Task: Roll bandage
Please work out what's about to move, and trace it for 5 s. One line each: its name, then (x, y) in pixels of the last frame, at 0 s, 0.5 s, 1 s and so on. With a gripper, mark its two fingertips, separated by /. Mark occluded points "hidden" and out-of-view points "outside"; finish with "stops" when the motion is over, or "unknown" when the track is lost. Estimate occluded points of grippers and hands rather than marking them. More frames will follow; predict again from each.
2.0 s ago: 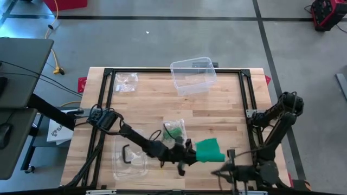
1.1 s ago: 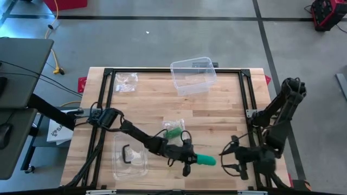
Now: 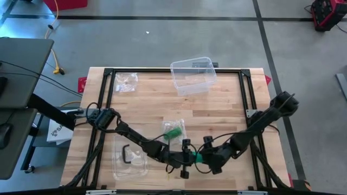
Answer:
green bandage: (199, 157) (200, 154) (210, 152) stops
clear zip bag: (126, 82) (126, 82) (126, 82) (126, 82) (126, 83) (138, 92) (158, 107) (177, 122) (186, 127) (188, 126) (190, 125)
robot's left gripper: (201, 158)/(201, 158) (200, 155)/(200, 158) (179, 146)/(180, 153) (157, 128)/(162, 134) (140, 90)/(145, 94) (133, 82)/(138, 84) (149, 95)/(149, 95) (170, 129)/(170, 129) (175, 144)/(175, 144) (178, 142)/(178, 142) (176, 127)/(176, 130)
robot's right gripper: (202, 162)/(200, 153) (200, 157)/(200, 156) (209, 154)/(209, 152) (214, 152)/(213, 145) (221, 141)/(219, 131) (216, 130)/(215, 119) (217, 131)/(215, 119) (212, 145)/(208, 134) (209, 136)/(205, 123) (207, 134)/(205, 128) (204, 121)/(204, 121)

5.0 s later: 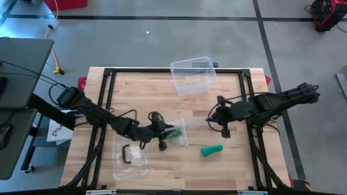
clear zip bag: (190, 125) (196, 127) (198, 128) stops
robot's left gripper: (176, 127)/(176, 130) (187, 121)/(188, 126) (207, 120)/(208, 127) (204, 121)/(206, 129) (207, 121)/(207, 126) (208, 121)/(208, 125) (208, 123)/(208, 125) (207, 122)/(207, 122) (206, 122)/(206, 122) (206, 122)/(206, 122) (205, 125)/(205, 125)
robot's right gripper: (204, 121)/(204, 121) (210, 124)/(210, 124) (211, 125)/(211, 125) (212, 124)/(212, 124) (212, 124)/(212, 124) (212, 125)/(212, 125) (212, 125)/(212, 125) (213, 125)/(213, 124) (210, 126)/(209, 121) (206, 124)/(205, 121) (208, 123)/(208, 123)

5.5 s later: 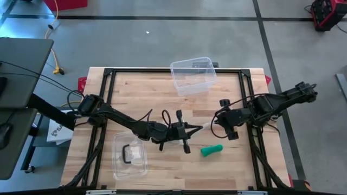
clear zip bag: (201, 129) (201, 133) (202, 136) (202, 139) (203, 140) (202, 138) (202, 138) (202, 137) (201, 137) (200, 135) (199, 133)
robot's left gripper: (202, 127)/(202, 127) (203, 132)/(203, 132) stops
robot's right gripper: (215, 123)/(215, 123) (215, 129)/(214, 125) (210, 131)/(208, 125) (208, 134)/(206, 128) (209, 141)/(206, 135) (209, 133)/(207, 127) (206, 137)/(204, 131) (206, 135)/(204, 129) (209, 133)/(206, 128) (206, 135)/(204, 129) (202, 129)/(202, 129)

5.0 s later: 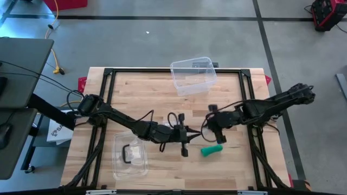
clear zip bag: (199, 133) (202, 125) (200, 122) (200, 121) (198, 120) (198, 117) (197, 116) (196, 116) (198, 114) stops
robot's left gripper: (202, 132)/(203, 133) (200, 118)/(202, 125) (204, 114)/(206, 120) (204, 118)/(205, 124) (206, 114)/(207, 121) (203, 113)/(205, 119) (198, 112)/(200, 118) (194, 115)/(194, 117) (189, 118)/(189, 118) (191, 121)/(191, 121) (192, 120)/(192, 120)
robot's right gripper: (202, 129)/(202, 129) (211, 123)/(211, 123) (206, 122)/(206, 122) (205, 118)/(205, 118) (205, 117)/(205, 117) (205, 114)/(205, 114) (204, 115)/(204, 115) (200, 118)/(200, 118) (212, 131)/(210, 123) (219, 149)/(216, 141) (216, 151)/(215, 150)

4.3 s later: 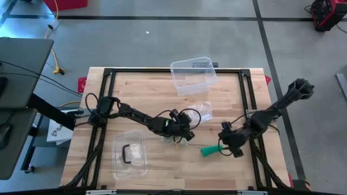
green bandage: (211, 150) (211, 150) (209, 133) (210, 118) (208, 119) (202, 116) (196, 114) (195, 116) (196, 118) (198, 118) (205, 125)
clear zip bag: (199, 113) (200, 113) (201, 114) (196, 111) (199, 110) (194, 111) (189, 112) (187, 114) (190, 116) (196, 116) (203, 123)
robot's left gripper: (190, 120)/(190, 120) (191, 120)/(191, 120) (194, 121)/(194, 121) (196, 121)/(196, 121) (197, 119)/(197, 119) (198, 119)/(198, 119) (199, 121)/(199, 121) (193, 123)/(193, 123) (193, 124)/(193, 124) (204, 127)/(204, 127) (208, 131)/(208, 131)
robot's right gripper: (222, 148)/(219, 140) (217, 153)/(214, 146) (212, 137)/(212, 136) (216, 122)/(216, 121) (213, 123)/(213, 122) (207, 122)/(207, 121) (198, 118)/(198, 116) (197, 119)/(198, 114) (197, 126)/(197, 126) (201, 121)/(201, 121) (212, 126)/(211, 120)

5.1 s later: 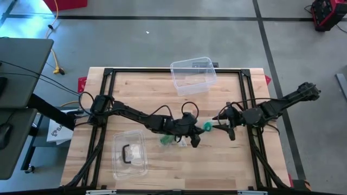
green bandage: (207, 127) (201, 132) (201, 133) (202, 134) (200, 129) (200, 129) (200, 130) (202, 133) (204, 136) (204, 138) (204, 139)
clear zip bag: (205, 125) (203, 132) (203, 132) (203, 133) (201, 130) (201, 130) (201, 131) (202, 132) (203, 133) stops
robot's left gripper: (205, 131)/(205, 131) (199, 133)/(199, 133) (198, 135)/(198, 135) (198, 135)/(198, 135) (191, 123)/(193, 126) (191, 124)/(193, 128) (191, 124)/(193, 126) (194, 121)/(195, 124) (211, 121)/(211, 128) (213, 123)/(214, 131) (213, 127)/(213, 131)
robot's right gripper: (212, 126)/(212, 120) (219, 130)/(217, 123) (215, 123)/(216, 117) (212, 128)/(212, 128) (216, 128)/(216, 128) (219, 138)/(217, 131) (213, 135)/(213, 129) (213, 133)/(213, 132) (215, 129)/(215, 129) (213, 130)/(213, 130) (212, 131)/(212, 131)

